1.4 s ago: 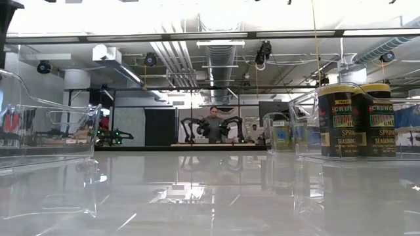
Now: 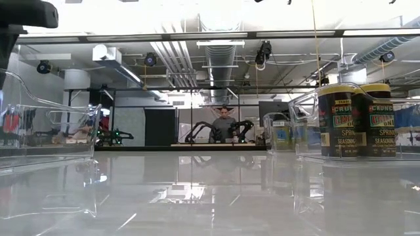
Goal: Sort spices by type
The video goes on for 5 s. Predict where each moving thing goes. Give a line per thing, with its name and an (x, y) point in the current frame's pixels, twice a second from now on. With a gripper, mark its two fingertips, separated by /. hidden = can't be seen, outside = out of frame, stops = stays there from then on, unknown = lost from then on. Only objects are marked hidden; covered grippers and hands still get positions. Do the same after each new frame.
robot's left gripper: outside outside outside (21, 57)/outside (64, 7)/(32, 1) outside (77, 12)/outside outside outside outside (96, 19)/(96, 19)
robot's right gripper: outside outside outside outside outside/(163, 7) (141, 51)/(158, 60) (157, 5)/(168, 13) outside/(253, 1) (257, 32)/(254, 47) (259, 24)/(258, 33) (304, 33)/(299, 43)

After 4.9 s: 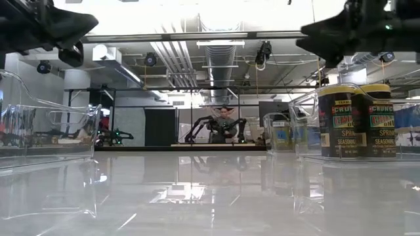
robot's left gripper: (96, 19)/(96, 19) (94, 26)/(94, 26) (101, 51)/(101, 51) (98, 52)/(98, 52) (87, 53)/(87, 53) (98, 60)/(98, 60) stops
robot's right gripper: (297, 31)/(293, 41) (313, 51)/(308, 61) (325, 50)/(321, 57) (327, 61)/(327, 62) stops

